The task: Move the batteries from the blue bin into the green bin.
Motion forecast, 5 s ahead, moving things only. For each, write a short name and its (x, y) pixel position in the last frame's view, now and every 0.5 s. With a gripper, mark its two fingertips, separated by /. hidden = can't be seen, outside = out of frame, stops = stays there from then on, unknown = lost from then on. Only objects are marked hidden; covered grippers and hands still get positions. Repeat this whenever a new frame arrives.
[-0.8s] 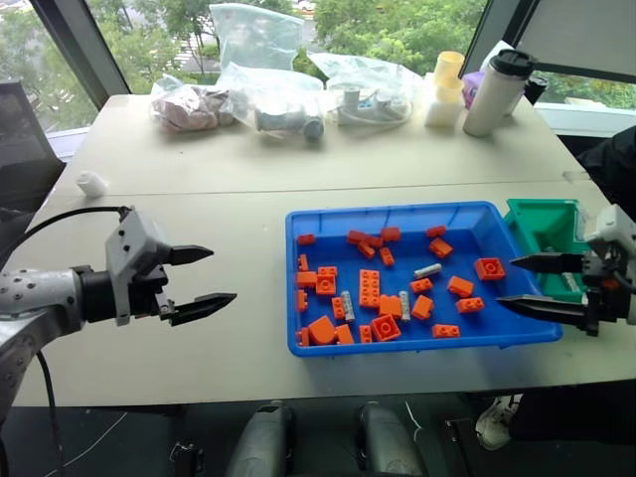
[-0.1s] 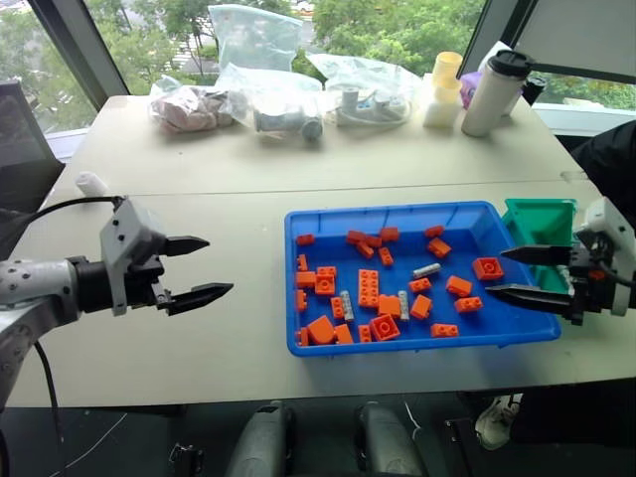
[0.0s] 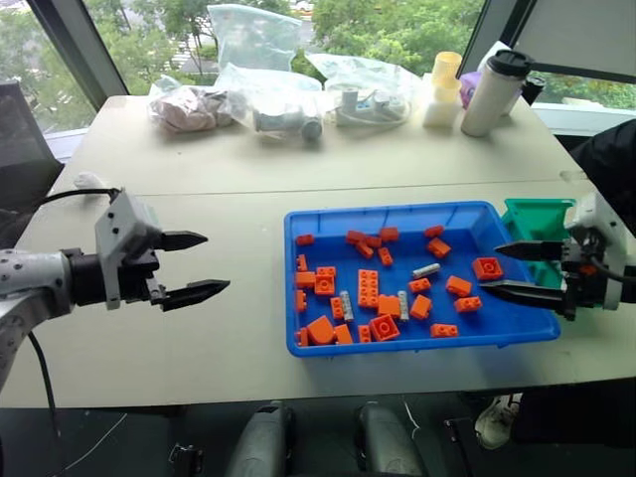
gray battery: (347, 306) (343, 305) (340, 304) (339, 303) (337, 289) (508, 175) hidden hidden hidden hidden hidden
left gripper: (208, 238)/(231, 282) (235, 258)/(240, 313) (247, 269)/(249, 327) (247, 269)/(254, 326) (252, 262)/(260, 317) (317, 214)/(334, 261) (326, 215)/(341, 263) (335, 216)/(349, 265) (324, 235)/(331, 289) (319, 237)/(328, 292) (316, 237)/(326, 292)
right gripper: (493, 248)/(478, 284) (400, 265)/(405, 310) (350, 274)/(361, 320) (332, 277)/(339, 320) (336, 274)/(342, 304) (507, 173)/(489, 184) (522, 177)/(489, 192) (538, 182)/(490, 201) (430, 245)/(420, 289) (403, 267)/(403, 309) (389, 280)/(392, 315)

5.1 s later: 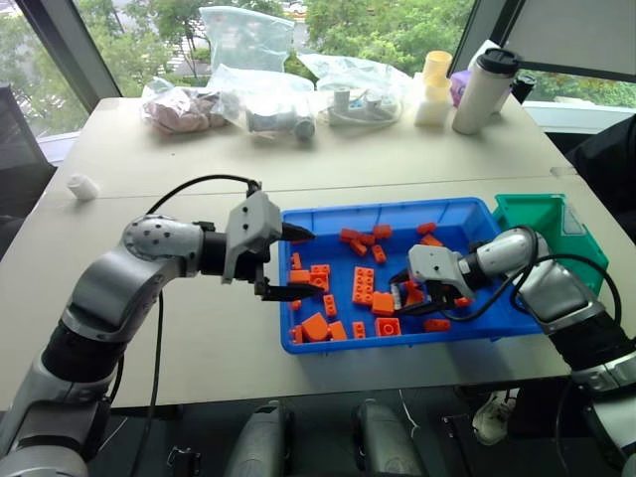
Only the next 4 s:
gray battery: (396, 296) (472, 255) (548, 214) (569, 217) hidden hidden hidden hidden hidden
gray battery: hidden hidden (420, 266) (417, 266) (417, 266) (417, 266) (417, 266) (411, 267) (517, 213)
square orange brick: (414, 299) (417, 296) (419, 294) (416, 293) (416, 293) (416, 293) (414, 296) (420, 318) (420, 318)
small orange brick: (411, 280) (411, 280) (411, 280) (411, 280) (411, 280) (411, 280) (411, 280) (409, 297) (409, 297)
left gripper: (315, 236)/(325, 290) (340, 208)/(354, 260) (365, 180)/(384, 230) (363, 186)/(380, 235) (339, 207)/(347, 258) (328, 236)/(329, 291) (318, 231)/(323, 282) (318, 232)/(323, 283) (351, 184)/(370, 234)
right gripper: (389, 280)/(394, 311) (466, 244)/(464, 263) (544, 207)/(534, 214) (559, 201)/(546, 210) (516, 177)/(477, 209) (433, 241)/(430, 283) (418, 256)/(427, 291) (416, 260)/(410, 271) (522, 216)/(515, 222)

